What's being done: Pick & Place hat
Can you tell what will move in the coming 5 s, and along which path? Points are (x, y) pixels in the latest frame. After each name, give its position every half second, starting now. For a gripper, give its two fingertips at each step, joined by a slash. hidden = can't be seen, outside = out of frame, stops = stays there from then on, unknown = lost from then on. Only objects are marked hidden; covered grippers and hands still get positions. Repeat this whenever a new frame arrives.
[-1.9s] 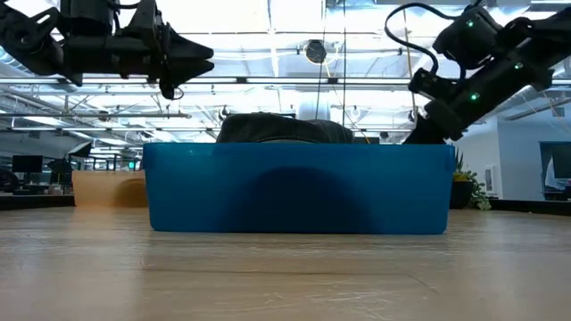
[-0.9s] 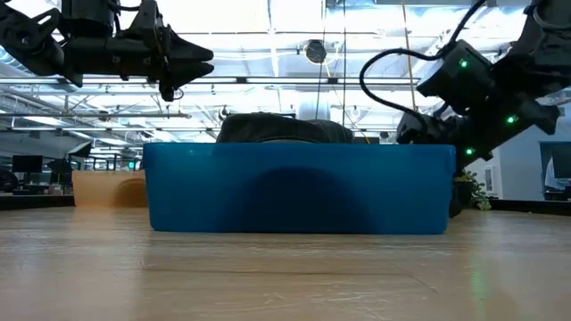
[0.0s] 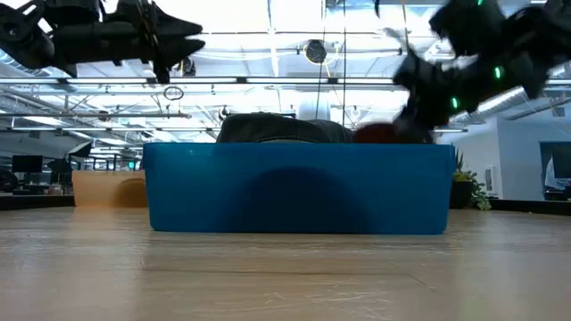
dark red cap: (382, 162) (303, 127) (224, 91) (197, 89) (183, 96) (170, 121) (160, 131) (156, 151) (155, 167) stops
robot's left gripper: (207, 41)/(204, 29) (184, 0)/outside outside outside (157, 9)/outside (159, 17)/(155, 4) (162, 59)/(162, 51) (160, 99)/(165, 95) (150, 130)/(158, 132) (171, 110)/(177, 105) (158, 153)/(167, 150)
robot's right gripper: (385, 131)/(386, 130) (327, 50)/(328, 50) (253, 33)/(253, 33) (216, 45)/(217, 45) (218, 46)/(219, 45) (204, 73)/(205, 72) (192, 93)/(192, 93) (186, 92)/(191, 90) (182, 97)/(189, 94) (204, 87)/(209, 85) (279, 59)/(281, 60)

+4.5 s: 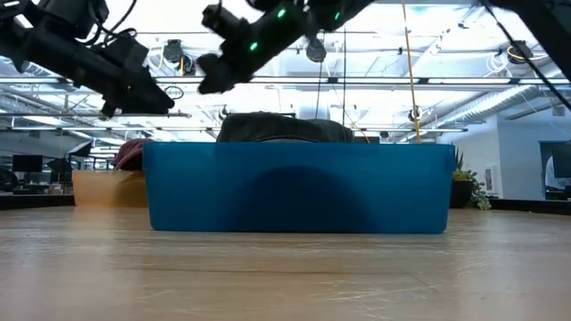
dark red cap: (155, 167) (157, 167) (159, 168) (161, 169) hidden hidden hidden hidden hidden hidden (169, 170)
orange plastic bin: (150, 189) (150, 189) (150, 189) (150, 189) (155, 189) (159, 189) (163, 189) (163, 189) (163, 189) (163, 189) (154, 189)
robot's left gripper: (171, 110)/(177, 105) (158, 153)/(167, 150) (143, 158)/(154, 159) (163, 143)/(173, 142) (152, 169)/(163, 169) (150, 186)/(162, 187) (171, 164)/(181, 163) (179, 137)/(187, 133) (223, 130)/(229, 125) (238, 171)/(246, 175) (209, 178)/(216, 185)
robot's right gripper: (204, 87)/(209, 85) (279, 59)/(281, 60) (333, 62)/(334, 64) (339, 52)/(340, 53) (340, 65)/(341, 66) (340, 65)/(340, 66) (340, 67)/(341, 68) (342, 62)/(342, 63) (342, 57)/(342, 58) (342, 69)/(343, 70) (343, 77)/(344, 78)

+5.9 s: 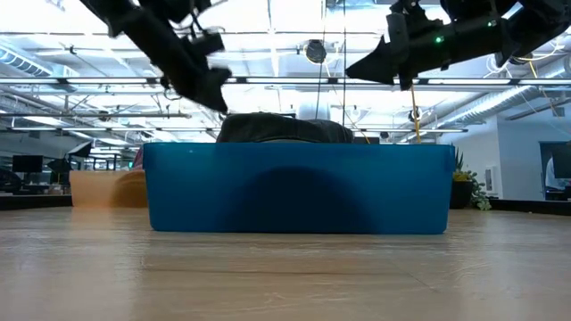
robot's left gripper: (220, 112)/(228, 114) (224, 70)/(228, 65) (188, 34)/(183, 20) (157, 42)/(156, 42) (146, 52)/(145, 51) (144, 45)/(144, 45) (140, 40)/(139, 40) (141, 77)/(141, 77) (137, 104)/(137, 103) (141, 112)/(137, 109) (141, 111)/(138, 107)
robot's right gripper: (346, 70)/(346, 71) (361, 45)/(361, 46) (398, 38)/(398, 39) (427, 66)/(426, 67) (435, 75)/(434, 76) (438, 78)/(438, 79) (450, 56)/(450, 56) (448, 89)/(448, 89) (449, 109)/(449, 109) stops

